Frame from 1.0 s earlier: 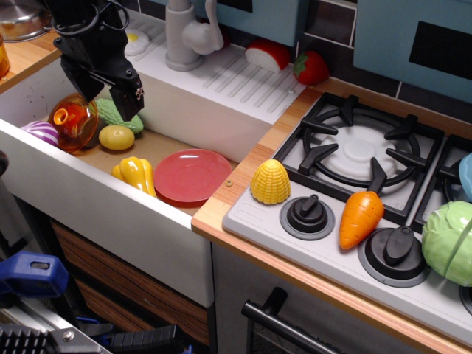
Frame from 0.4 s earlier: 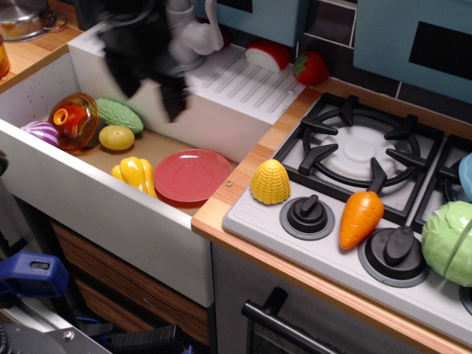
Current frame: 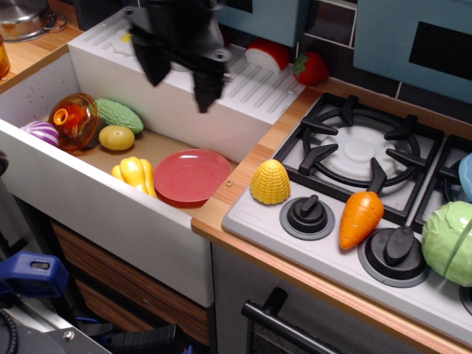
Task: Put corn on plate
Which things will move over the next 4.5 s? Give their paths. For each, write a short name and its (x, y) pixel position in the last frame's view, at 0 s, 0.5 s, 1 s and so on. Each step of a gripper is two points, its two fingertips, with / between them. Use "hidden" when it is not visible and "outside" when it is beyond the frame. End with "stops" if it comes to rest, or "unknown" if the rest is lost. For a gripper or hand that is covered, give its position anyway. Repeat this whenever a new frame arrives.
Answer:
yellow toy corn: (271, 183) (271, 183) (271, 183) (271, 183) (271, 183) (269, 177) (251, 151) (210, 116) (181, 153) (187, 161)
black gripper: (155, 85)/(203, 112) (185, 110)/(232, 140) (216, 135)/(262, 167) (246, 160)/(291, 194) (250, 166)/(294, 198) (251, 166)/(290, 194) (239, 145)/(270, 168) (203, 112)/(226, 134) (174, 148)/(194, 167) (179, 156)/(199, 176)

